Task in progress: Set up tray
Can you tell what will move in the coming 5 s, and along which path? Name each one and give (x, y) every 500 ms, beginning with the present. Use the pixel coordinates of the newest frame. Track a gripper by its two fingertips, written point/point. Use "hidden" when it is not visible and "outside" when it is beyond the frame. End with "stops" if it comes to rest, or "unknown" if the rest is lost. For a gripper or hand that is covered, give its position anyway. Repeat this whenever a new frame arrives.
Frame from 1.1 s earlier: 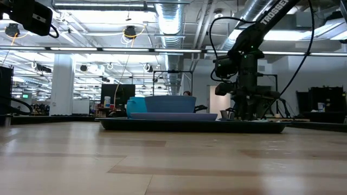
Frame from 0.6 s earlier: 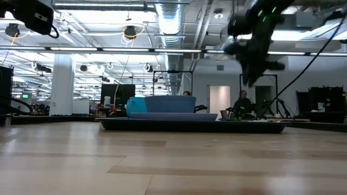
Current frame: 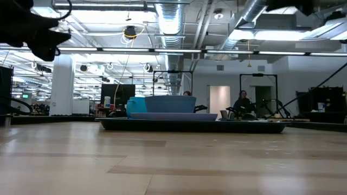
robot's left gripper: (68, 34)/(56, 24) (69, 42)/(57, 33) (56, 34)/(36, 24) (54, 34)/(32, 23) (49, 32)/(25, 20) stops
robot's right gripper: (263, 8)/(264, 12) outside (276, 24)/(273, 27) (281, 47)/(277, 50) (281, 70)/(277, 72) (281, 70)/(277, 72) (279, 67)/(275, 71) stops

